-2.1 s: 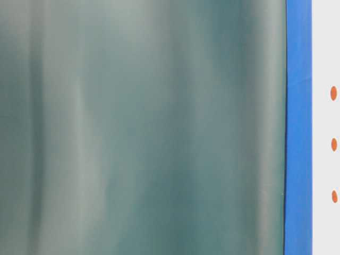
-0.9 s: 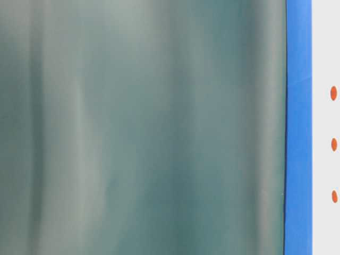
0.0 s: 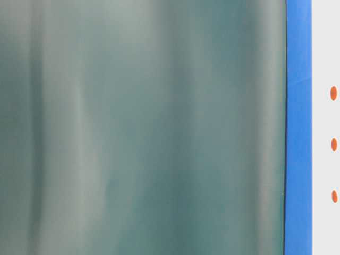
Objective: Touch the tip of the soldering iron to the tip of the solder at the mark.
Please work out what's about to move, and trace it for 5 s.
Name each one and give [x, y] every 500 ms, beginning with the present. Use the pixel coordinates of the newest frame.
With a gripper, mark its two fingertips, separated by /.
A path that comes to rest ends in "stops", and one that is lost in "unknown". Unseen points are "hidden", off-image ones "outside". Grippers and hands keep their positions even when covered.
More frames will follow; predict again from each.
red-handled soldering iron: hidden hidden hidden hidden [326, 32] [303, 36] [287, 41] [271, 46] [267, 53] [270, 61] [285, 78]
yellow solder wire: hidden hidden hidden hidden hidden [300, 218] [288, 212] [276, 206] [294, 230] [327, 236] [338, 228]
left gripper: outside outside outside outside outside outside outside [256, 232]/[260, 240] [284, 245]/[288, 249] outside outside
right gripper: outside outside outside outside outside outside outside [268, 15]/[274, 6] [270, 23]/[275, 14] [272, 37]/[278, 28] [286, 61]/[292, 52]

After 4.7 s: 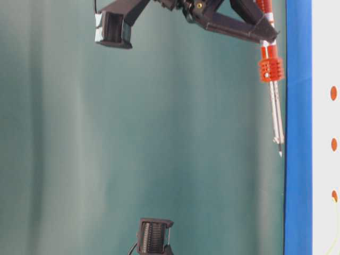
red-handled soldering iron: [270, 63] [294, 88] [310, 101] [314, 103] [314, 105] [316, 104] [316, 103] [317, 103] [317, 103] [316, 102] [292, 82]
yellow solder wire: [338, 228] [338, 228] [338, 228] [338, 228] [338, 228] [338, 228] [338, 228] [338, 228] [338, 229] [307, 239] [288, 243]
right gripper: [273, 42]/[278, 33] [295, 73]/[300, 64] [312, 85]/[317, 76] [316, 88]/[321, 78] [316, 90]/[321, 80] [319, 89]/[324, 79] [320, 88]/[325, 78] [320, 88]/[325, 78] [320, 88]/[325, 78] [319, 87]/[324, 77] [294, 64]/[298, 54]

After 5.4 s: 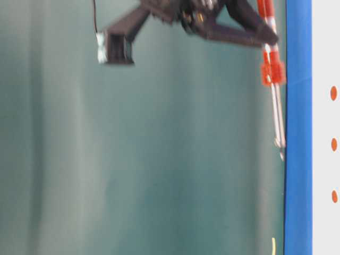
red-handled soldering iron: [273, 66] [273, 47] [276, 46] [281, 47] [298, 49] [318, 58] stops
yellow solder wire: [274, 247] [278, 240] [295, 203] [329, 186] [330, 186] [330, 187] [332, 189] [332, 189] [332, 189] [332, 189] [329, 191]
left gripper: outside outside [277, 226]/[282, 235] [319, 196]/[323, 205] [319, 196]/[323, 205] [320, 197]/[324, 206] [321, 200]/[325, 209] [321, 201]/[325, 209] [321, 200]/[325, 209] [321, 201]/[326, 209] [318, 204]/[322, 213]
right gripper: [274, 46]/[278, 37] [273, 9]/[278, 0] [277, 9]/[282, 0] [282, 9]/[286, 0] [298, 14]/[302, 5] [320, 33]/[324, 23] stops

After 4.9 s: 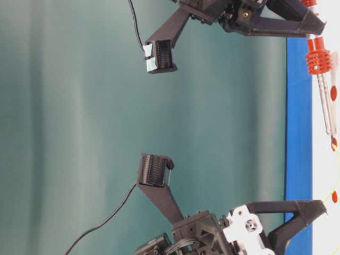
red-handled soldering iron: [319, 59] [319, 59] [319, 59] [318, 59] [298, 48] [276, 32] [276, 31] [276, 31] [281, 30] [309, 29] [321, 31]
yellow solder wire: [333, 190] [318, 197] [304, 205] [291, 210] [285, 209] [281, 206] [280, 192] [286, 169] [293, 163] [296, 167] [297, 169]
left gripper: [322, 201]/[326, 210] [305, 214]/[309, 223] [288, 227]/[292, 236] [272, 237]/[276, 246] [266, 236]/[270, 245] [263, 233]/[267, 241] [273, 205]/[277, 213] [304, 149]/[307, 158] [316, 137]/[320, 146] [320, 140]/[325, 149] [321, 142]/[326, 151]

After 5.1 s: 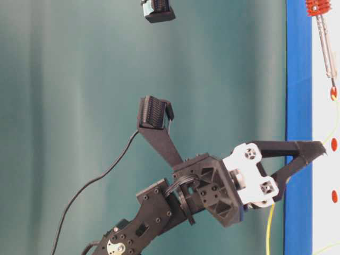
red-handled soldering iron: [322, 31] [321, 33] [321, 33] [321, 33] [321, 33] [321, 33] [321, 34] [321, 34] [301, 34] [270, 33] [248, 35]
yellow solder wire: [297, 169] [297, 169] [297, 169] [297, 169] [298, 169] [298, 170] [298, 170] [275, 179] [258, 186] [253, 190] [261, 198]
left gripper: [321, 142]/[326, 151] [321, 142]/[326, 151] [321, 142]/[326, 151] [321, 142]/[326, 151] [321, 142]/[326, 151] [321, 143]/[326, 152] [321, 143]/[326, 152] [289, 161]/[293, 170] [260, 184]/[264, 193] [245, 205]/[249, 213] [233, 221]/[237, 229]

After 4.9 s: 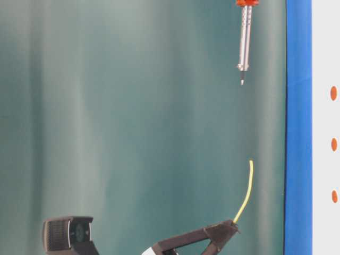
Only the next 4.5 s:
red-handled soldering iron: [245, 33] [255, 41] hidden hidden hidden hidden hidden hidden hidden hidden
yellow solder wire: [249, 193] [302, 214] hidden hidden hidden hidden hidden hidden hidden hidden

